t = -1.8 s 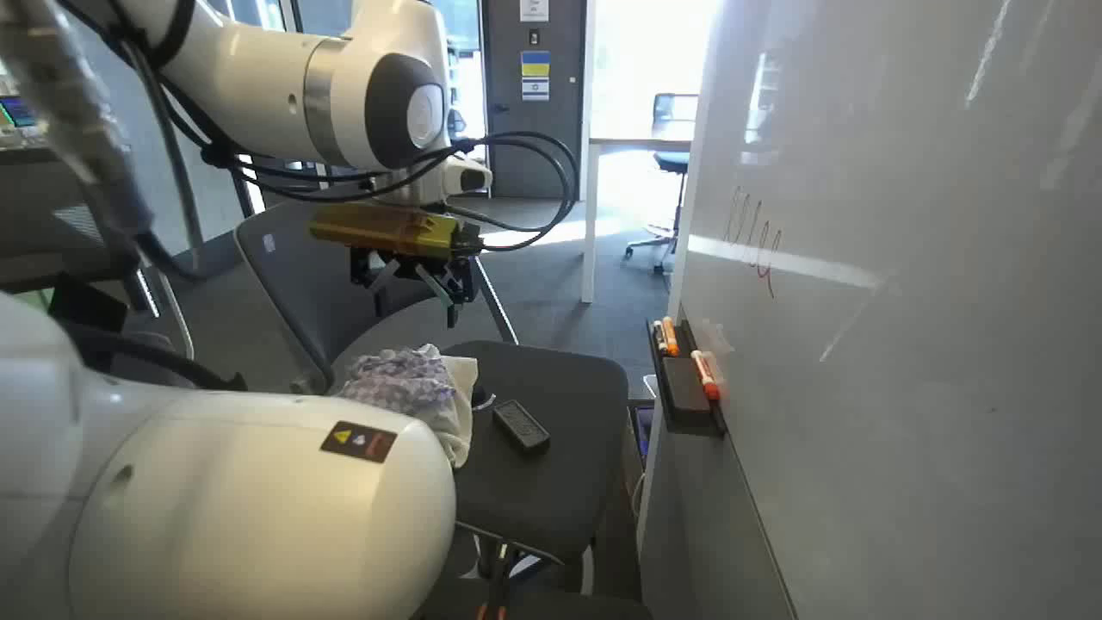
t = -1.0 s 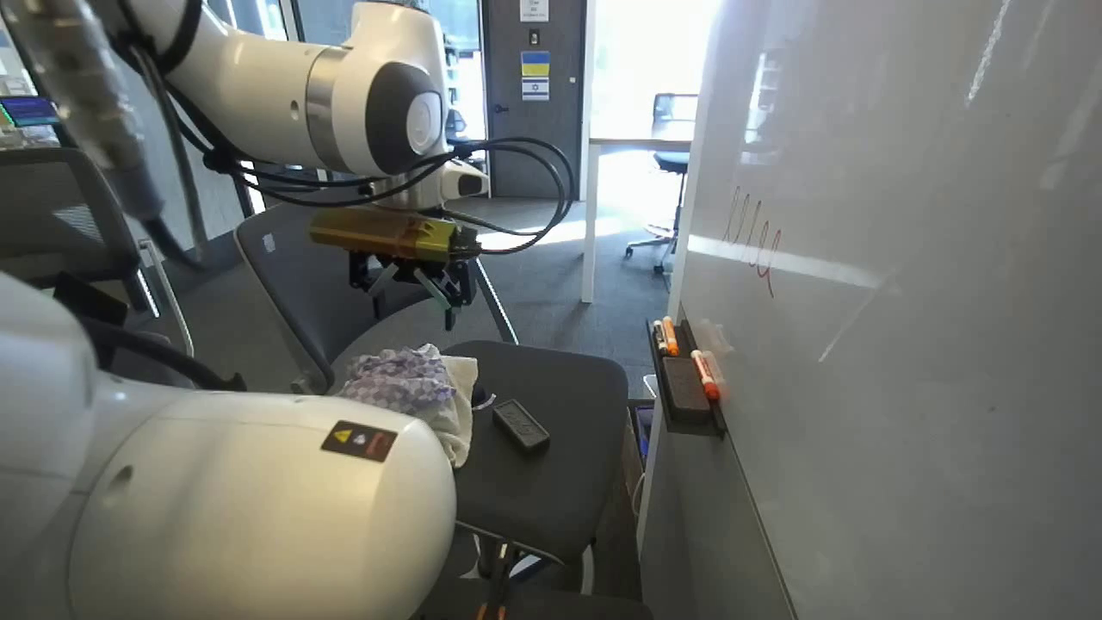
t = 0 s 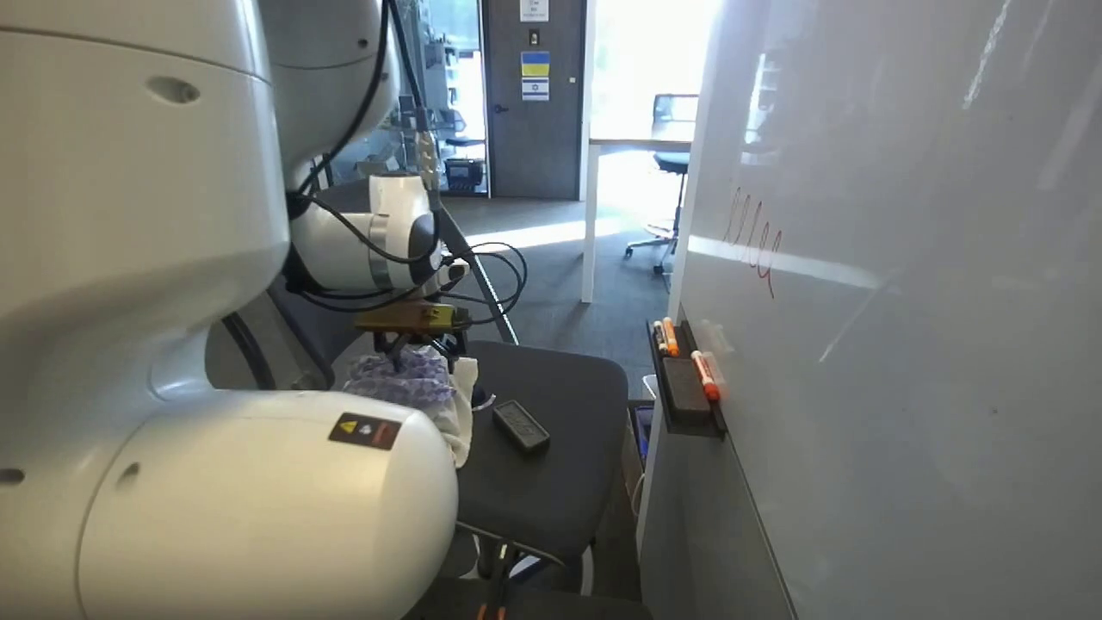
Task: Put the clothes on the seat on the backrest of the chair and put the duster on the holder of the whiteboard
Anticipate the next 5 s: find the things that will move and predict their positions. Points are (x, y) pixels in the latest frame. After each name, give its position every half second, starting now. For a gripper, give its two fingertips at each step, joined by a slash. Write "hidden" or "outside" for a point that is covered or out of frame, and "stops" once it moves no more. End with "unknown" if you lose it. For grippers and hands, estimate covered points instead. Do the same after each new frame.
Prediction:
purple patterned garment: (394, 384) (396, 385) (397, 385) (394, 376) (383, 348) (372, 320) (360, 303) (348, 302) stops
cream cloth: (443, 406) (447, 407) (452, 408) (446, 380) (422, 295) (397, 210) (363, 161) (314, 168) (302, 175) hidden hidden
dark navy garment: (451, 393) (454, 391) (456, 390) (454, 370) (443, 312) (432, 254) (412, 217) (379, 213) (370, 222) (361, 221) (356, 219)
gripper: (449, 370)/(400, 370) (457, 402)/(419, 401) (442, 400)/(429, 399) (465, 363)/(455, 362) (474, 275)/(464, 276) (427, 178)/(417, 181) (343, 104)/(333, 109) (287, 130)/(276, 134) (296, 147)/(266, 157) (318, 129)/(267, 142) (382, 161)/(334, 171)

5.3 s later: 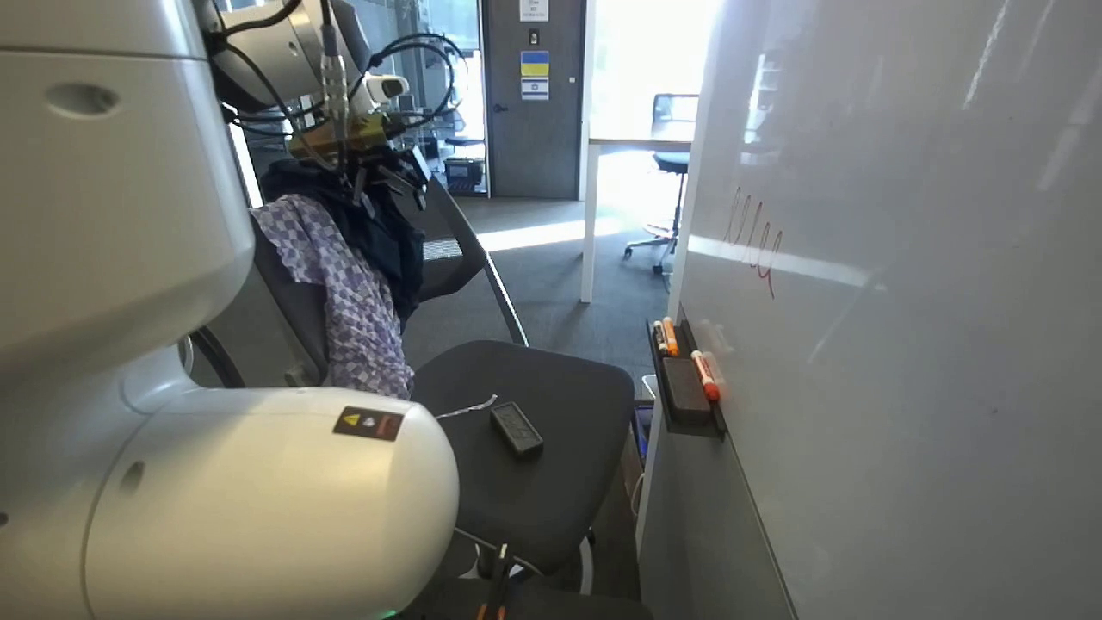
gripper: (420, 205)/(373, 214) (462, 281)/(417, 285) (467, 343)/(422, 338) (474, 342)/(430, 341) (526, 377)/(480, 387) (554, 398)/(507, 410) (555, 409)/(512, 426) (549, 405)/(506, 421) (540, 406)/(497, 421) (531, 414)/(488, 428) (521, 423)/(496, 431)

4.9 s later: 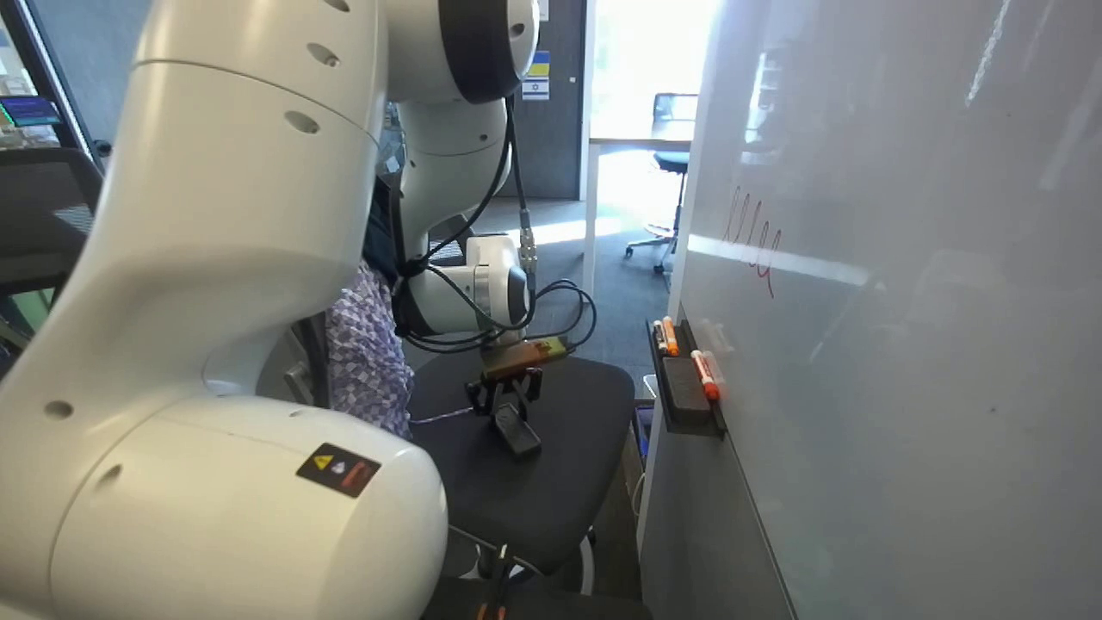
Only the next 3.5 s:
black whiteboard duster: (515, 431) (523, 427) (562, 391) (601, 352) (634, 343) (667, 333) (678, 357) (677, 362)
gripper: (522, 422)/(495, 431) (526, 419)/(500, 428) (572, 382)/(545, 391) (613, 337)/(586, 350) (644, 318)/(617, 332) (682, 311)/(656, 326) (687, 328)/(656, 346) (690, 323)/(649, 346)

